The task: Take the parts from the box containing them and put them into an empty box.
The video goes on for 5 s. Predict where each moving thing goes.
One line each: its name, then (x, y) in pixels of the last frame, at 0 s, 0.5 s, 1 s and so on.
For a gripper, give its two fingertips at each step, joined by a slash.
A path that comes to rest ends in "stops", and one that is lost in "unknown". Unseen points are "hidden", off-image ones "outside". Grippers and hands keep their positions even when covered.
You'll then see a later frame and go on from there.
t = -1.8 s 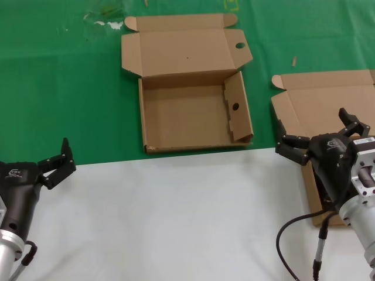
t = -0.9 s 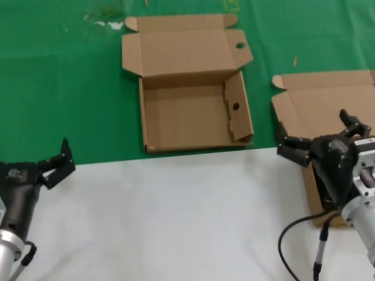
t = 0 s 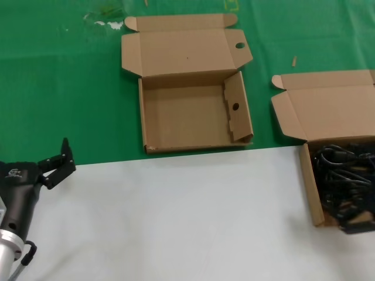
bundled black power cable: (362, 182) (362, 182) (362, 182) (362, 182) (362, 182) (362, 181) (362, 176) (319, 143) (226, 123) (186, 111) (193, 105)
robot's right gripper: (324, 202)/(363, 148) outside outside (374, 209)/outside (373, 205)/outside (369, 197)/(372, 180) (369, 188)/(371, 179) (334, 146)/(337, 137) (205, 131)/(207, 122) (182, 119)/(182, 111) (196, 110)/(196, 101)

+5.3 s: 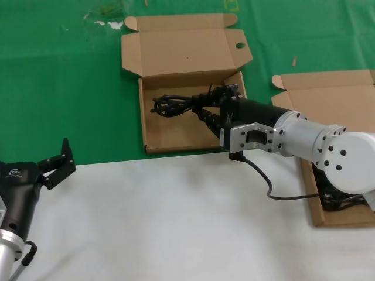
bundled black power cable: (195, 103) (191, 108) (189, 110) stops
robot's right gripper: (196, 110)/(196, 101) (196, 111)/(196, 100) (197, 116)/(197, 96) (200, 127)/(200, 86) (202, 133)/(203, 81) (203, 136)/(204, 79) (203, 136)/(205, 78) (197, 134)/(210, 75) (199, 127)/(230, 72) (214, 120)/(259, 75) (241, 117)/(296, 87)

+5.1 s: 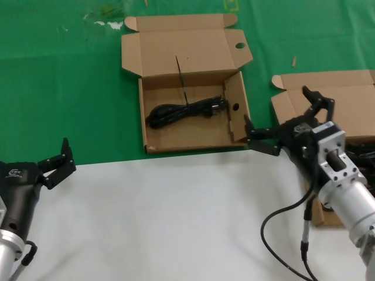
robot's right gripper: (247, 117)/(304, 91) (278, 122)/(339, 110) stops

